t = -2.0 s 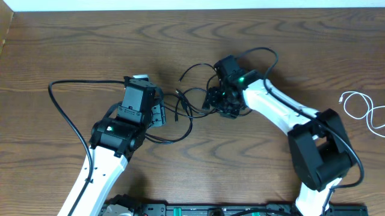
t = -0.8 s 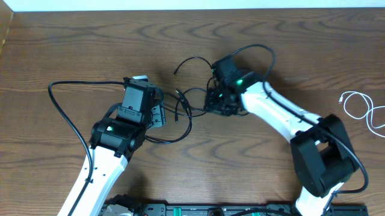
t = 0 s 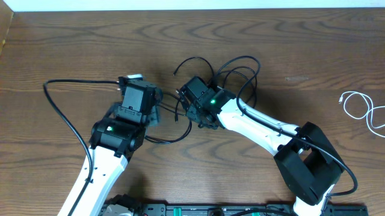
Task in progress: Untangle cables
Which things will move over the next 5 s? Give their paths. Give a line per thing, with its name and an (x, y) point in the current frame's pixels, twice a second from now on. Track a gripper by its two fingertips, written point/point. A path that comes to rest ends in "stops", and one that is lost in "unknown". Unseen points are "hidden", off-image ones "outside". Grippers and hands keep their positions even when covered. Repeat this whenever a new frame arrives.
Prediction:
long black cable: (180, 115) (180, 115) (180, 115) (180, 115) (180, 115) (180, 114) (185, 105) (205, 96) (225, 87) (220, 93) (215, 99)
short black cable: (215, 89) (215, 89) (215, 89) (215, 89) (215, 89) (214, 86) (221, 72) (236, 61) (251, 51) (254, 57) (256, 63)
robot's left gripper: (124, 106)/(147, 103) (104, 107)/(127, 99) (104, 108)/(127, 100) (104, 109)/(127, 102) (104, 109)/(126, 102) (104, 109)/(126, 102) (106, 107)/(129, 100) (115, 102)/(138, 95) (150, 91)/(172, 88) (172, 76)/(194, 74) (184, 68)/(205, 68)
robot's right gripper: (195, 113)/(202, 117) (196, 114)/(202, 117) (198, 113)/(198, 113) (193, 114)/(199, 118) (196, 115)/(201, 119) (200, 108)/(200, 108) (242, 48)/(242, 48) (301, 16)/(301, 16) (275, 24)/(275, 24) (287, 40)/(287, 40) (288, 43)/(288, 43)

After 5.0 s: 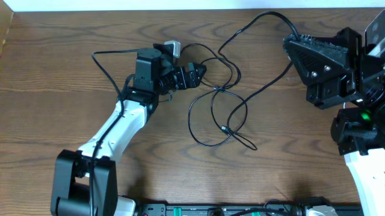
long black cable: (215, 99) (215, 99) (209, 102) (185, 113) (194, 111) (199, 112) (202, 111) (203, 110) (204, 110) (205, 109) (205, 107)
short black cable: (256, 63) (256, 63) (259, 59) (266, 68) (238, 102) (237, 102) (236, 102) (235, 102) (235, 102) (233, 104) (237, 99)
robot's left gripper: (184, 68)/(205, 68) (195, 72)/(213, 81) (191, 70)/(192, 70) (153, 60)/(153, 60) (183, 74)/(183, 74) (192, 79)/(192, 79) (201, 80)/(201, 81) (206, 75)/(206, 76) (206, 71)/(206, 72) (206, 71)/(206, 72) (197, 75)/(198, 75)
robot's right gripper: (288, 43)/(288, 43) (288, 43)/(288, 43) (296, 16)/(296, 16) (323, 39)/(323, 39) (254, 68)/(270, 66) (211, 84)/(223, 80) (194, 74)/(202, 74) (189, 70)/(192, 67) (190, 88)/(193, 86) (189, 105)/(189, 99) (199, 93)/(199, 93)

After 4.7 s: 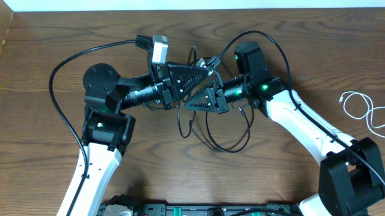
long black cable: (206, 108) (204, 106) (202, 103) (202, 102) (202, 101) (204, 102) (216, 103) (226, 99) (218, 96) (200, 99) (204, 102)
short black cable: (232, 105) (241, 95) (250, 84) (254, 83) (250, 97) (262, 111) (291, 112) (331, 81) (351, 68) (352, 67) (349, 64)
robot's left gripper: (206, 71)/(206, 72) (188, 80)/(188, 80) (156, 84)/(157, 84) (138, 83)/(139, 83) (139, 84)/(140, 84) (139, 85)/(140, 84) (139, 85)/(140, 85) (139, 86)/(140, 85) (115, 89)/(116, 88) (38, 104)/(38, 103) (152, 63)/(153, 63)
robot's right gripper: (186, 105)/(186, 105) (212, 82)/(212, 82) (254, 47)/(254, 47) (270, 45)/(270, 45) (262, 60)/(262, 60) (273, 95)/(273, 95) (321, 105)/(321, 105) outside outside outside outside

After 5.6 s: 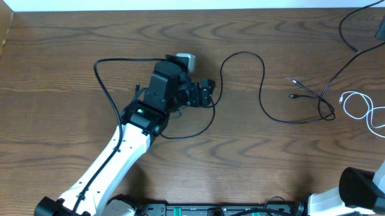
long black cable: (226, 103) (226, 103) (226, 103) (226, 103) (226, 103) (226, 103) (222, 103) (216, 104) stops
short black cable: (344, 67) (343, 67) (342, 69) (342, 71) (342, 72) (342, 73) (339, 74) (335, 79) (337, 82) (336, 79) (334, 80)
robot's left gripper: (192, 80)/(217, 84) (217, 102)/(240, 112) (233, 83)/(257, 91) (258, 83)/(281, 94) (258, 87)/(275, 95) (255, 92)/(270, 100) (250, 99)/(251, 99) (163, 71)/(164, 71) (199, 83)/(200, 83) (241, 110)/(253, 114) (264, 119)/(282, 111)

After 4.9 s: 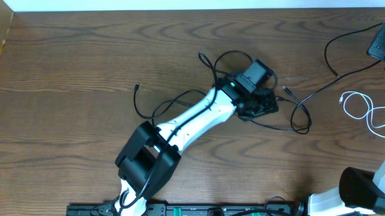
long black cable: (217, 105) (217, 105) (217, 105) (209, 102) (187, 96) (169, 92) (165, 97) (161, 104) stops
short black cable: (334, 80) (334, 81) (334, 81) (329, 81) (315, 78) (311, 75) (326, 80) (315, 104) (307, 129) (299, 129) (304, 117)
robot's left gripper: (261, 115)/(279, 109) (272, 129)/(288, 118) (276, 130)/(291, 120) (266, 121)/(267, 120) (175, 82)/(175, 81) (156, 83)/(157, 82) (140, 79)/(141, 79) (176, 87)/(177, 87) (174, 89)/(175, 89) (174, 91)/(175, 91) (173, 93)/(174, 93)
robot's right gripper: outside outside outside outside outside outside outside (340, 72)/(340, 72) (328, 119)/(328, 119) (322, 113)/(322, 113) (332, 53)/(333, 53)

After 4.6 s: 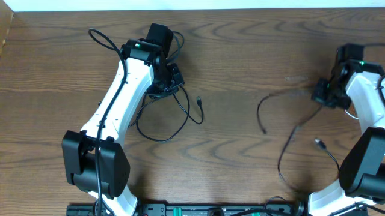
short black cable: (298, 129) (306, 114) (313, 102) (313, 102) (313, 102) (313, 102) (314, 102) (329, 91) (346, 79) (340, 85) (340, 85)
robot's left gripper: (174, 91)/(175, 91) (173, 93)/(174, 93) (173, 94)/(174, 93) (173, 94)/(174, 93) (171, 94)/(172, 94) (168, 96)/(169, 96) (167, 97)/(169, 96) (167, 98)/(168, 97) stops
robot's right gripper: (324, 99)/(324, 99) (330, 62)/(331, 62) (308, 104)/(340, 117) (284, 121)/(311, 131) (265, 130)/(291, 130) (263, 124)/(280, 125) (272, 124)/(274, 124) (296, 102)/(296, 102) outside (358, 79)/(370, 85) (311, 121)/(329, 126)

